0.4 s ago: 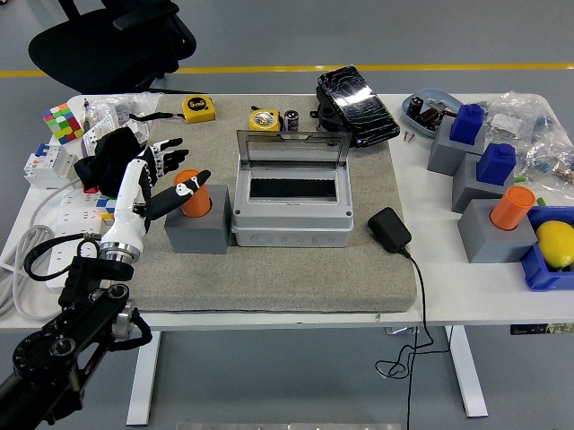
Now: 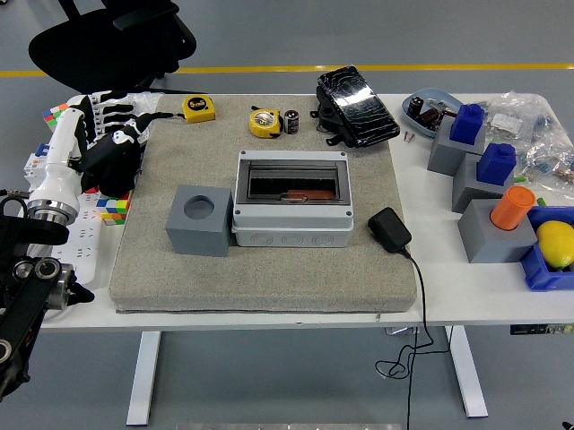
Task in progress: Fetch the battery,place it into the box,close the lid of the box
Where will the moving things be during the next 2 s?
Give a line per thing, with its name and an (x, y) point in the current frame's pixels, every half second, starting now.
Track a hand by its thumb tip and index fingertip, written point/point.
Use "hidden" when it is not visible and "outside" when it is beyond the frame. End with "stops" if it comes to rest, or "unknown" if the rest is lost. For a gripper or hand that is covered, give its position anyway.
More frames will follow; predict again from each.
left robot hand: (151, 116)/(126, 94) (145, 108)/(123, 87) (140, 107)/(118, 85) (147, 111)/(125, 90) (152, 112)/(129, 91)

